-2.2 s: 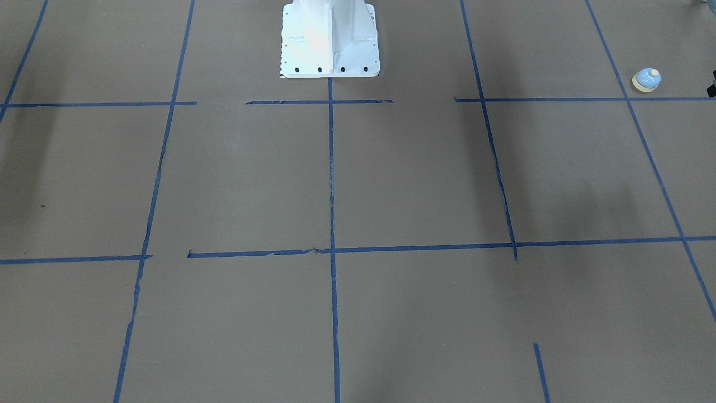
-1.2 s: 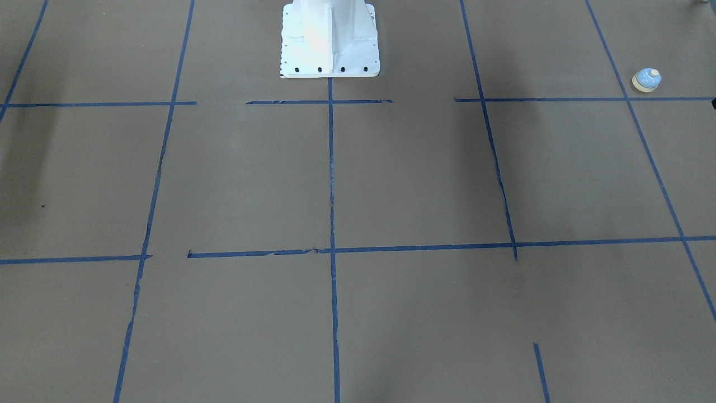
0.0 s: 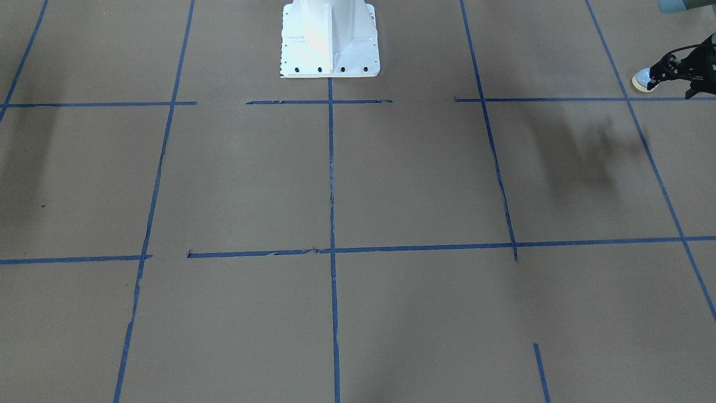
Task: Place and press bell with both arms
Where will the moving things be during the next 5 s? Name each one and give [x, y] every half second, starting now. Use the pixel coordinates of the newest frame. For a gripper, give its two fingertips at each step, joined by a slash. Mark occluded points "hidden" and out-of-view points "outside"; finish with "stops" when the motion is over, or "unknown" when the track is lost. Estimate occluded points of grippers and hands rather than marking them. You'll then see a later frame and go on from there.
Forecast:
light blue call bell: [647, 79] [647, 79] [647, 79] [647, 79] [647, 79] [647, 79] [648, 83] [654, 92] [659, 102] [652, 120] [549, 151]
robot's left gripper: [683, 98]/[648, 90] [669, 87]/[638, 77] [665, 83]/[635, 73] [667, 83]/[636, 73] [668, 83]/[637, 73] [664, 86]/[634, 75] [657, 88]/[634, 79] [653, 94]/[632, 85] [669, 109]/[645, 101] [663, 127]/[637, 121] [594, 164]/[567, 160]

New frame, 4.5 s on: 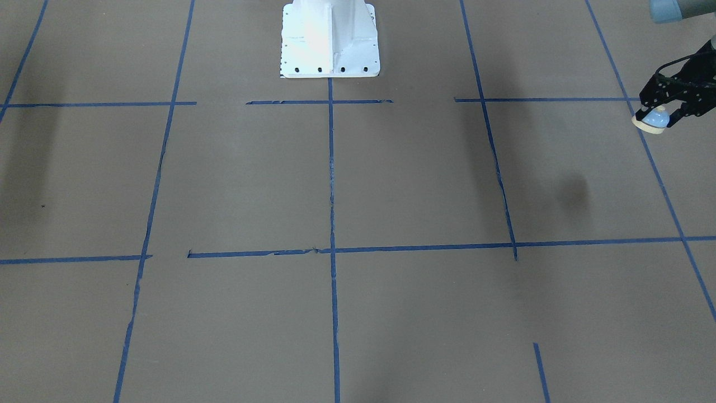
light blue call bell: [652, 120] [549, 151] [446, 182] [367, 207] [339, 221] [329, 225] stops
robot's left gripper: [663, 127]/[637, 121] [594, 164]/[567, 160] [457, 184]/[429, 186] [370, 205]/[343, 211] [345, 218]/[318, 222] [352, 215]/[312, 222] [394, 201]/[351, 205] [496, 185]/[452, 180] [621, 180]/[574, 171] outside/[680, 153] outside/[713, 138]
robot's right gripper: outside outside outside outside outside outside outside outside [160, 169]/[114, 173] [300, 175]/[256, 173] [356, 209]/[318, 206]

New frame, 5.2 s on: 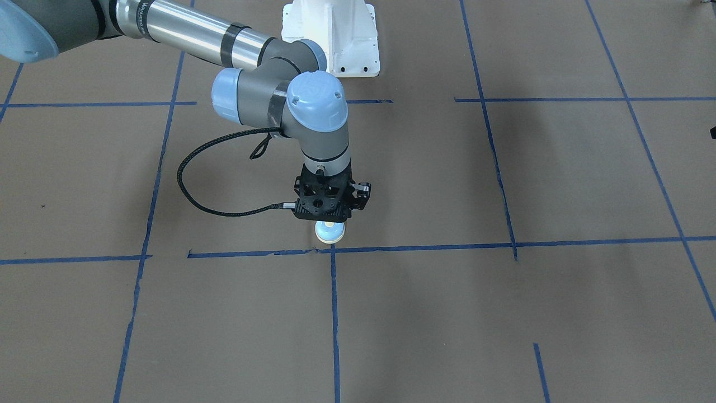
robot's left gripper: outside/[712, 136] outside/[709, 134] outside/[709, 134] outside/[709, 134] outside/[708, 132] outside/[709, 125] outside stops
robot's right gripper: [357, 217]/[326, 214] [342, 229]/[342, 229] [336, 230]/[336, 230] [334, 228]/[334, 228] [333, 232]/[333, 232] [241, 266]/[241, 266] [86, 260]/[86, 260] outside outside outside outside

